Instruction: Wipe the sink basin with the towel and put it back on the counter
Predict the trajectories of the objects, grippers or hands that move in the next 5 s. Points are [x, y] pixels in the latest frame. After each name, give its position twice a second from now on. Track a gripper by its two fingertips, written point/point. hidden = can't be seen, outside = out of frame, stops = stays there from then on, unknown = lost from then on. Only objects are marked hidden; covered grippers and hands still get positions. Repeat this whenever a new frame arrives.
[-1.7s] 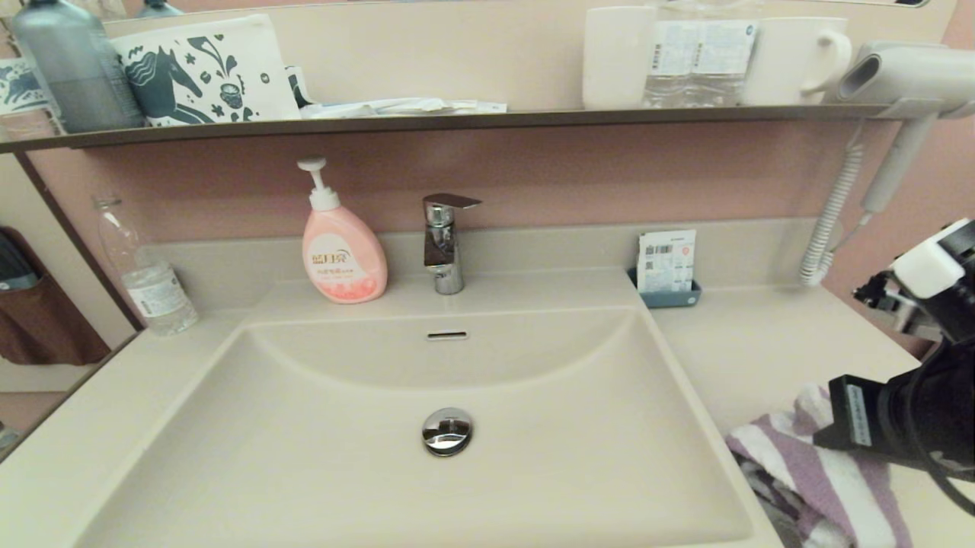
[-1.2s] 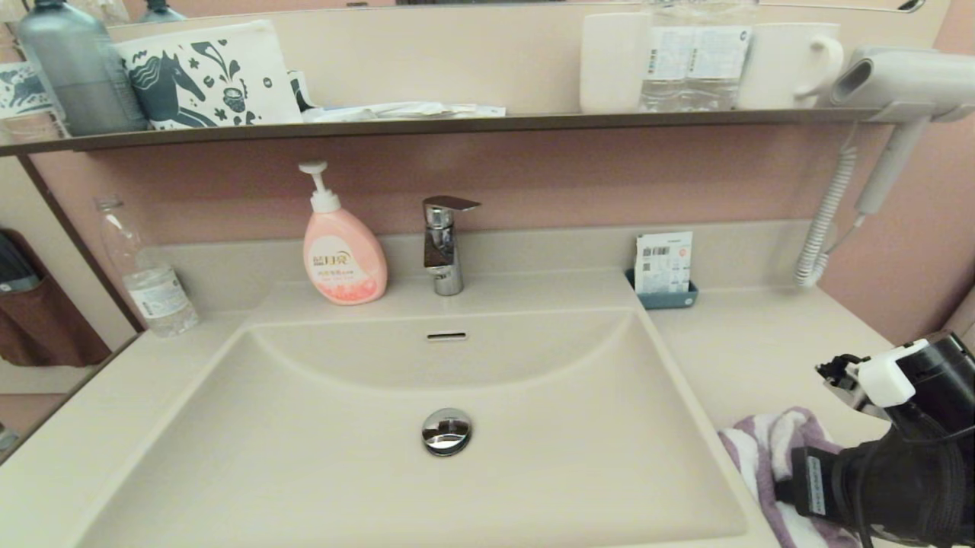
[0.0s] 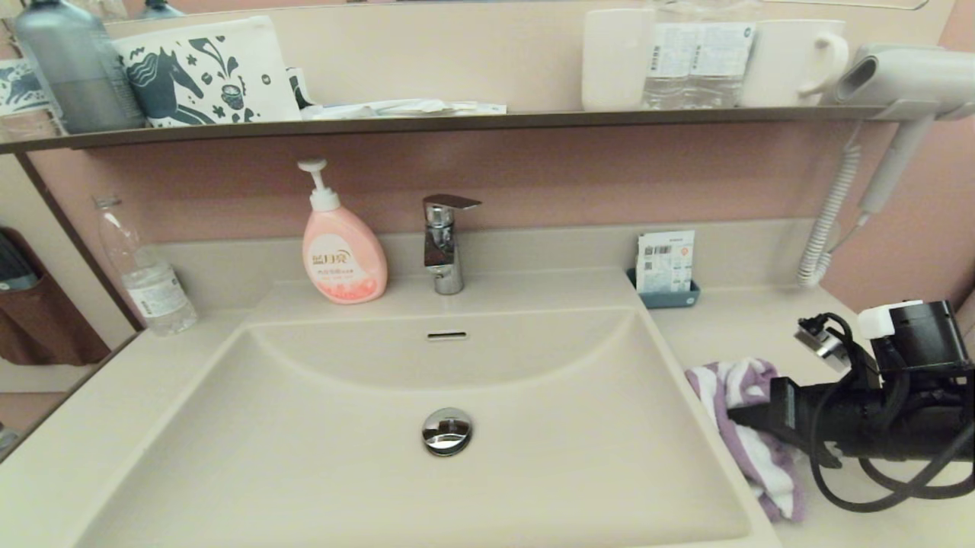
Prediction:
purple and white striped towel: [748, 431] [718, 377] [713, 369] [730, 403] [751, 444] [761, 452] [776, 459] [823, 455] [849, 444] [806, 413] [730, 374]
robot's right gripper: [715, 428]/[721, 432] [684, 362]/[689, 367] [679, 349]/[684, 354] [716, 452]/[724, 457] [722, 533]/[731, 538] outside outside outside [908, 516]/[921, 523] [799, 450]/[808, 456] [720, 407]/[728, 412]

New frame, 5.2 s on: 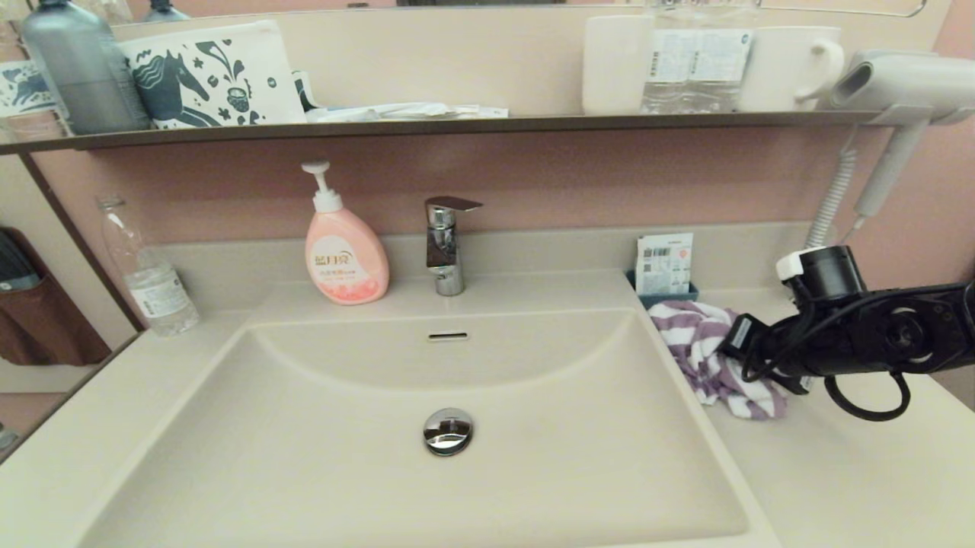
purple and white striped towel: [716, 359] [717, 362] [772, 429] [846, 427] [905, 397] [923, 393] [915, 398] [897, 397] stops
robot's right gripper: [714, 388]/[721, 393] [704, 400]/[712, 404] [766, 480]/[777, 485] [886, 427]/[900, 434] outside outside [910, 337]/[927, 346] [858, 307]/[928, 345] [891, 321]/[923, 339] [956, 316]/[957, 318] outside

